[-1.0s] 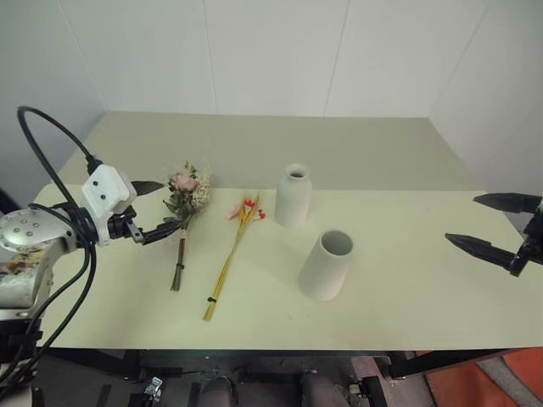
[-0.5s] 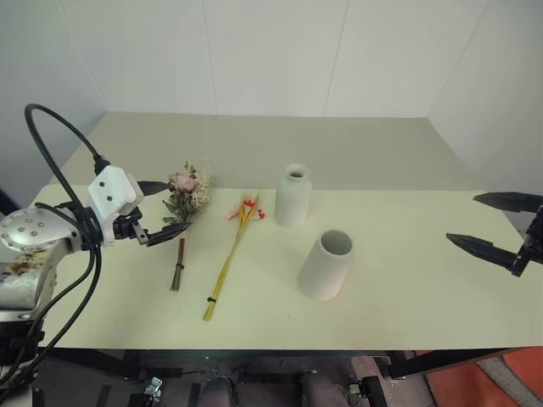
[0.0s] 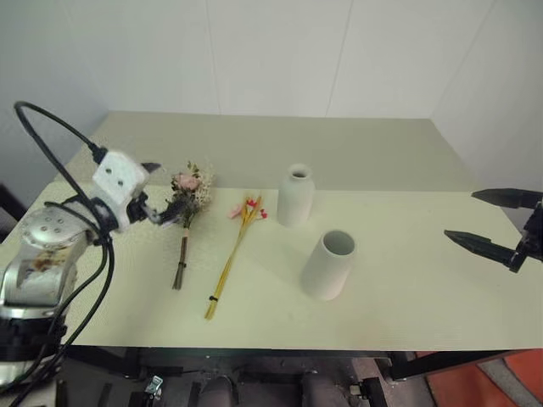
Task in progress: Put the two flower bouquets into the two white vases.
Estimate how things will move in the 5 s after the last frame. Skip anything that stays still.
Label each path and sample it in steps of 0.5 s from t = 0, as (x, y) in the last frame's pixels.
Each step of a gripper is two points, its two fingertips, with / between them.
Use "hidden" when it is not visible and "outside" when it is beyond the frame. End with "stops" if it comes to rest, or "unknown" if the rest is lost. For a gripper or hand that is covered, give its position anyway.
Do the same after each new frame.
pink rose and dried foliage bouquet: (186, 212) (186, 212) (186, 212) (186, 212) (186, 177) (146, 34) (222, 30) (249, 48) (283, 59) (323, 78) (324, 103)
left gripper: (161, 165)/(188, 202) (165, 192)/(200, 205) (168, 217)/(197, 220) (174, 231)/(190, 231) (182, 197)/(187, 197) (180, 48)/(183, 47) (249, 45)/(252, 44) (277, 81)/(279, 81) (302, 99)/(305, 98) (322, 128)/(327, 129) (298, 119)/(316, 138)
right gripper: (471, 195)/(444, 231) (442, 183)/(418, 223) (437, 184)/(412, 224) (434, 187)/(410, 226) (434, 187)/(410, 226) (433, 189)/(408, 228) (444, 199)/(414, 237) (449, 198)/(417, 236) (456, 201)/(423, 238) stops

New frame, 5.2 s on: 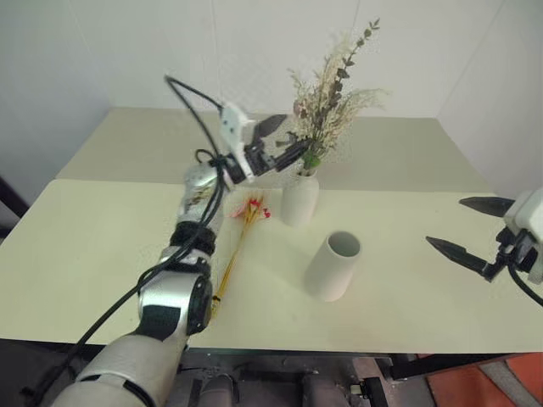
yellow wheat bouquet with pink flowers: (240, 242) (241, 243) (238, 244) (237, 244) (235, 242) (281, 173) (327, 104) (354, 102) (349, 134) (345, 166) (342, 170)
left gripper: (288, 115)/(311, 142) (243, 163)/(277, 178) (230, 241)/(264, 250) (225, 250)/(246, 254) (227, 248)/(232, 251) (280, 183)/(284, 186) (332, 118)/(336, 120) (358, 119)/(362, 127) (346, 151)/(352, 172) (334, 183)/(341, 217) (260, 176)/(271, 212)
right gripper: (459, 201)/(426, 237) (454, 193)/(421, 228) (451, 188)/(419, 222) (449, 193)/(417, 227) (452, 189)/(419, 223) (467, 209)/(436, 244) (483, 228)/(452, 265) (494, 239)/(462, 276) (490, 238)/(458, 274) (487, 238)/(454, 272) (476, 225)/(446, 260)

